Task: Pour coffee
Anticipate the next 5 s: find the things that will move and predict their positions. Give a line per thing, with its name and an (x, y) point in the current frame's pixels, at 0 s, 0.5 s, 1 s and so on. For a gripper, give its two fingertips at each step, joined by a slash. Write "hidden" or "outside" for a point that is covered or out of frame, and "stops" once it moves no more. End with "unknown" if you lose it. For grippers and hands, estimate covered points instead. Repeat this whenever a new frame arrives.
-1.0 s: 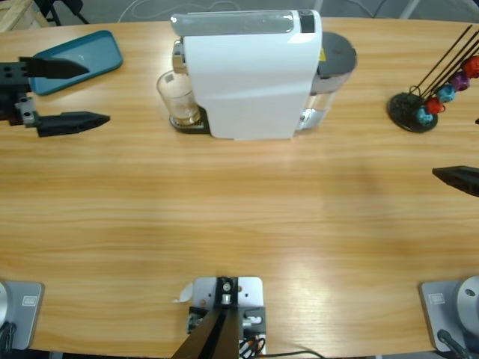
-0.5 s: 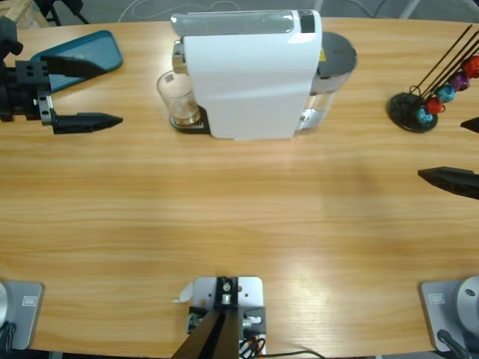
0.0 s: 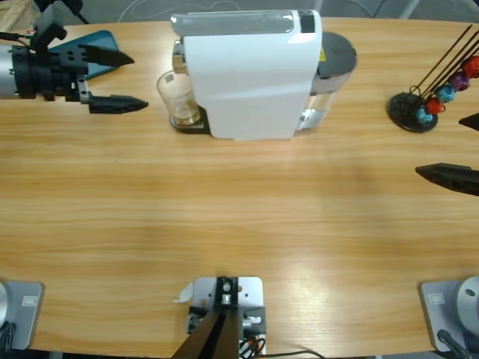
clear glass cup: (179, 98) (179, 98) (179, 98) (178, 97) (178, 97) (177, 96) (178, 102) (169, 107) (123, 75) (73, 40) (59, 37)
robot's left gripper: (119, 61)/(130, 104) (146, 60)/(156, 101) (160, 64)/(168, 103) (163, 60)/(173, 98) (168, 71)/(173, 92) (177, 80)/(177, 80) (175, 89)/(175, 89) (168, 97)/(168, 97) (128, 76)/(128, 76) (43, 13)/(43, 13) (45, 20)/(45, 20)
robot's right gripper: (439, 173)/outside (434, 172)/(477, 125) (430, 169)/(474, 122) (423, 171)/(466, 124) (421, 171)/(464, 125) (421, 171)/(464, 125) (420, 169)/(463, 123) (419, 169)/(462, 123) (419, 169)/(462, 123) (416, 165)/(459, 119) (406, 165)/(449, 121)

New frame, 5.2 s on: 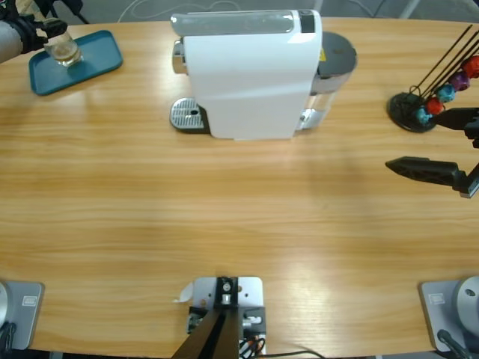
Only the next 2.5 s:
clear glass cup: (60, 42) (61, 43) (64, 49) stops
robot's left gripper: (44, 27)/(44, 27) (47, 28)/(47, 28) (31, 29)/(68, 32) (35, 31)/(74, 38) outside/(2, 31) outside
robot's right gripper: (406, 165)/(449, 121) (406, 165)/(449, 121) (406, 165)/(449, 121) (410, 165)/(453, 120) (440, 179)/outside (455, 173)/outside

